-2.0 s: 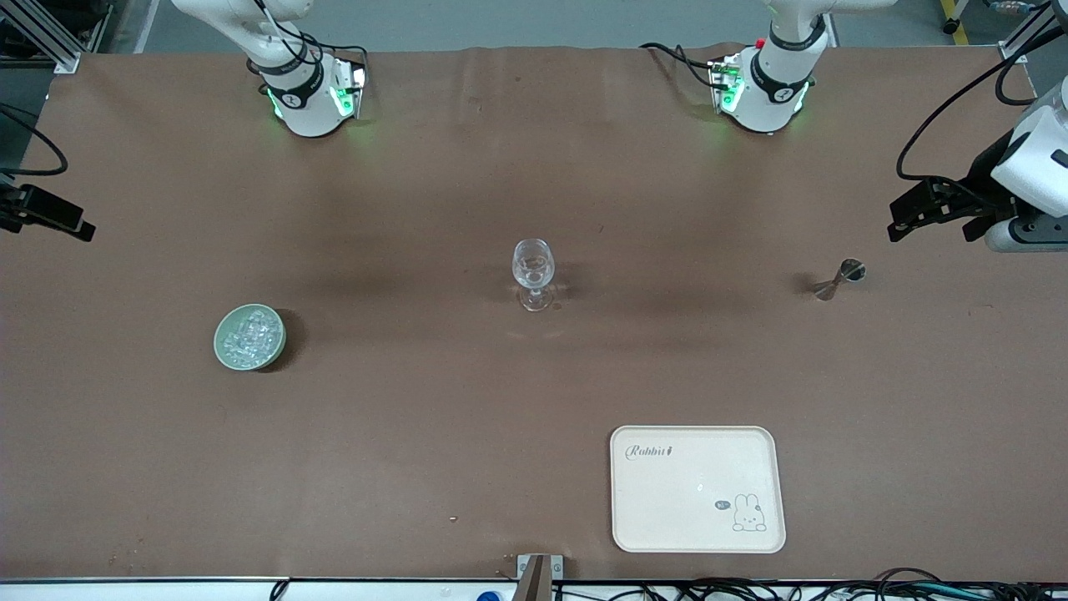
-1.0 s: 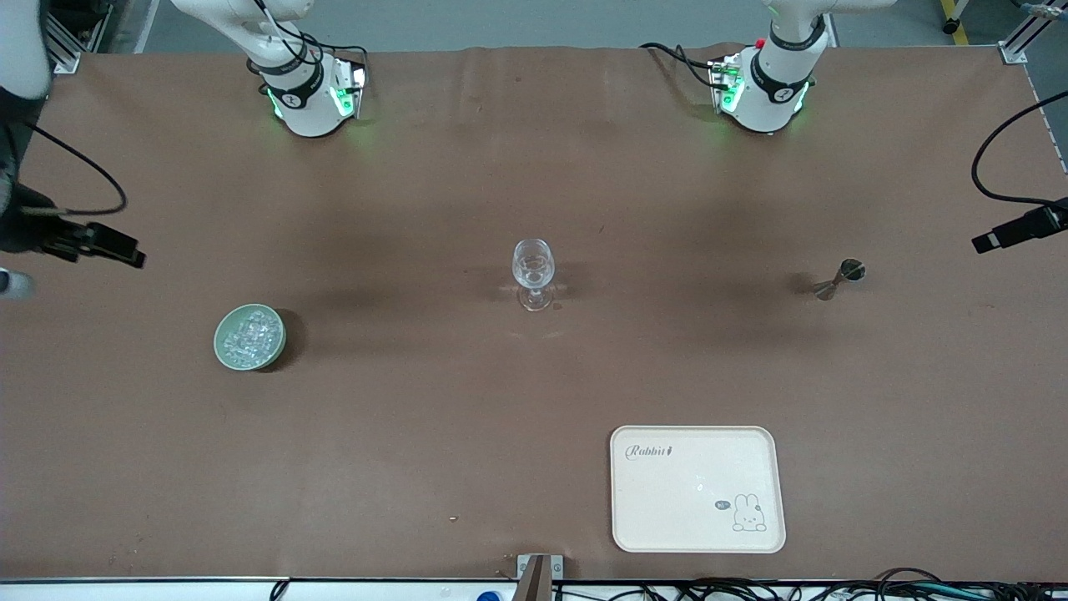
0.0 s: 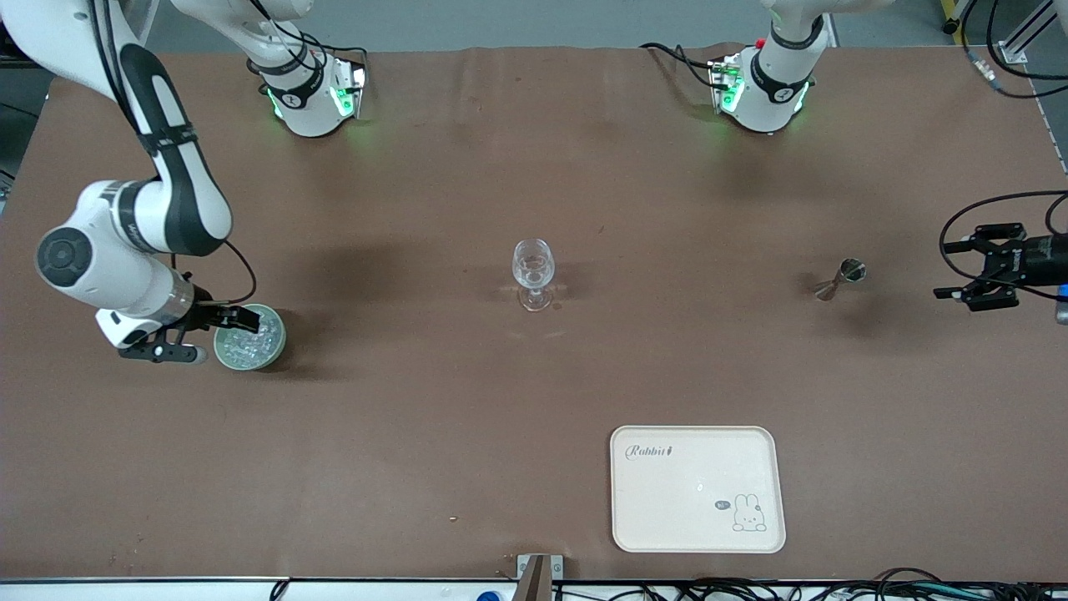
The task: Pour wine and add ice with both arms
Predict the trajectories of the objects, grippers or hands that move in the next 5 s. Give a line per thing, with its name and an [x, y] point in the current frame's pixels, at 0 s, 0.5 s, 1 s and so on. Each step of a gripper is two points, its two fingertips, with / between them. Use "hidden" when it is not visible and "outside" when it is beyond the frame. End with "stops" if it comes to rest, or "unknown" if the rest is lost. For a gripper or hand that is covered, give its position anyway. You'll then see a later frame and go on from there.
steel jigger: [839, 279] [839, 279] [839, 279] [839, 279] [839, 279] [839, 279] [839, 279] [842, 279] [808, 283] [715, 270] [625, 263]
clear ice cube: [262, 332] [262, 332] [262, 332] [262, 332] [262, 332] [262, 332] [261, 332] [214, 331] [116, 287] [67, 254] [50, 241]
robot's left gripper: [936, 293]/[942, 251] [908, 301]/[906, 259] [878, 293]/[878, 255] [845, 298]/[843, 260] [838, 298]/[836, 261] [837, 297]/[834, 268] [831, 287]/[830, 278] [839, 283]/[837, 273] [804, 291]/[803, 279] [712, 277]/[713, 266] [616, 271]/[617, 259]
robot's right gripper: [208, 325]/[253, 328] [229, 326]/[262, 327] [238, 328]/[265, 329] [245, 328]/[268, 329] [248, 328]/[267, 328] [251, 328]/[265, 328] [252, 329]/[263, 329] [208, 329]/[221, 329] [105, 280]/[122, 282] [37, 231]/[55, 233] [42, 233]/[61, 235]

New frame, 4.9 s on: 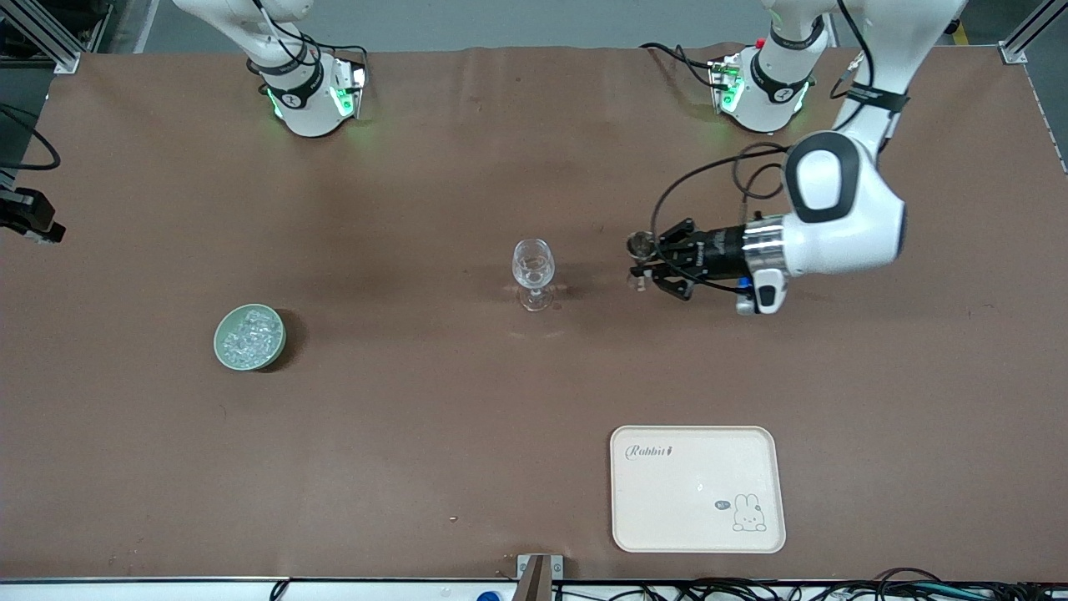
steel jigger: [639, 262] [586, 267] [566, 274] [566, 278] [565, 278] [564, 277] [566, 279] [598, 305] [670, 362] [726, 414] [732, 443]
clear ice cube: [48, 240] [53, 244] [55, 244] [56, 244] [57, 244] [57, 244] [66, 242] [122, 235] [265, 227] [411, 230] [466, 244]
robot's left gripper: [635, 271]/[637, 260] [581, 279]/[582, 268] [562, 285]/[562, 275] [564, 289]/[565, 279] [562, 287]/[565, 278] [560, 285]/[563, 276] [555, 281]/[557, 272] [589, 314]/[588, 303] [685, 376]/[679, 365] [723, 429]/[716, 418] [746, 466]/[738, 456]
robot's right gripper: [42, 233]/[60, 235] [47, 234]/[65, 236] [48, 235]/[66, 237] [50, 235]/[68, 237] [50, 235]/[69, 237] [51, 235]/[69, 237] [53, 233]/[71, 235] [109, 229]/[127, 232] [264, 206]/[280, 210] [424, 230]/[439, 234] [502, 249]/[516, 253]

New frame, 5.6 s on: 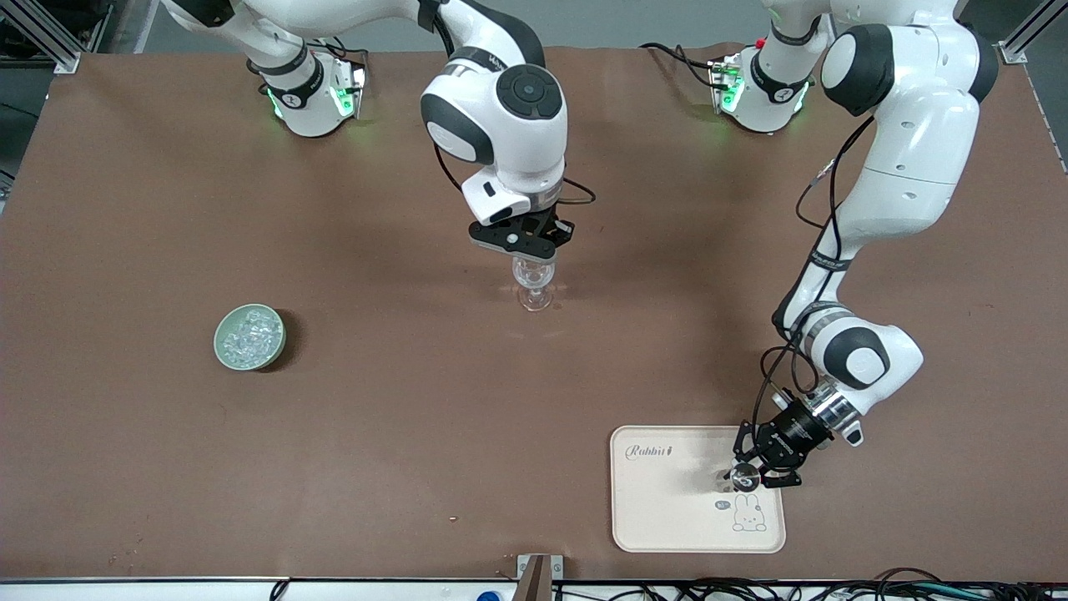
robot's left gripper: [736, 490]/[727, 480] [746, 501]/[727, 481] [780, 504]/[742, 461] [775, 475]/[750, 429] [815, 444]/[819, 399] [826, 442]/[843, 401] [868, 408]/[901, 376] [905, 328]/[962, 317] [863, 254]/[928, 251] [865, 248]/[928, 245] [869, 247]/[934, 245]
robot's right gripper: [523, 246]/[536, 250] [524, 245]/[537, 249] [524, 247]/[537, 250] [520, 246]/[541, 252] [508, 246]/[548, 257] [397, 250]/[455, 269] [206, 242]/[274, 265] [38, 251]/[114, 266] [14, 240]/[86, 253] [26, 235]/[94, 245] [22, 233]/[90, 244]

